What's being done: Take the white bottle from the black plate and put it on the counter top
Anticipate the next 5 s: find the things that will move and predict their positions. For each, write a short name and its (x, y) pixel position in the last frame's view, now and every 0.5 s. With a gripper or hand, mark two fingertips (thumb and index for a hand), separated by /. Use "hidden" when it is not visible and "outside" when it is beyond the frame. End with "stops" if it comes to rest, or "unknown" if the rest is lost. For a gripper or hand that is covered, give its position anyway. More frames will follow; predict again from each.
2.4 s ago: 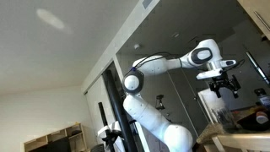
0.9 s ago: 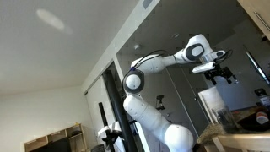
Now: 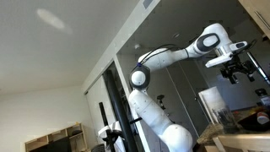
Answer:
gripper: (255, 80)/(236, 82) (237, 84)/(224, 89) (231, 87)/(221, 92) (231, 87)/(221, 92) (223, 87)/(214, 91) (211, 88)/(204, 90) (220, 84)/(213, 86) (231, 82)/(224, 84) (241, 92)/(235, 94) (245, 95)/(238, 96) (250, 102)/(242, 103)

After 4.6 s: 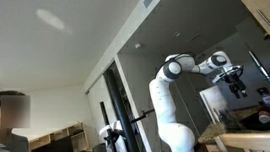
white bottle with orange label: (264, 116) (264, 116) (264, 116) (264, 116) (264, 116) (264, 116) (264, 116) (263, 116) (259, 117) (259, 115) (257, 97)
human hand: outside outside (12, 141)/(29, 140) (8, 149)/(19, 147) (7, 147)/(19, 144) (8, 142)/(23, 138) outside outside outside (5, 134)/(17, 133) (1, 117)/(5, 115)
gripper: (245, 96)/(238, 97) (250, 102)/(242, 104) (258, 100)/(244, 104) (259, 102)/(243, 105) (262, 104)/(244, 107) (266, 111)/(247, 113) (267, 113)/(248, 115) outside/(251, 119) (267, 120)/(255, 121) (266, 119)/(255, 119) (264, 98)/(254, 99)

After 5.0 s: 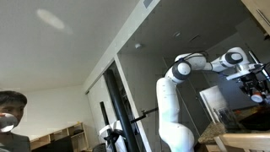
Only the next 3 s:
white bottle with orange label: (257, 97) (259, 88) hidden hidden hidden hidden hidden
human hand: (1, 117)/(5, 115) outside outside outside outside outside (8, 106)/(14, 99)
gripper: (264, 98)/(254, 99) outside/(266, 88) outside outside outside outside outside

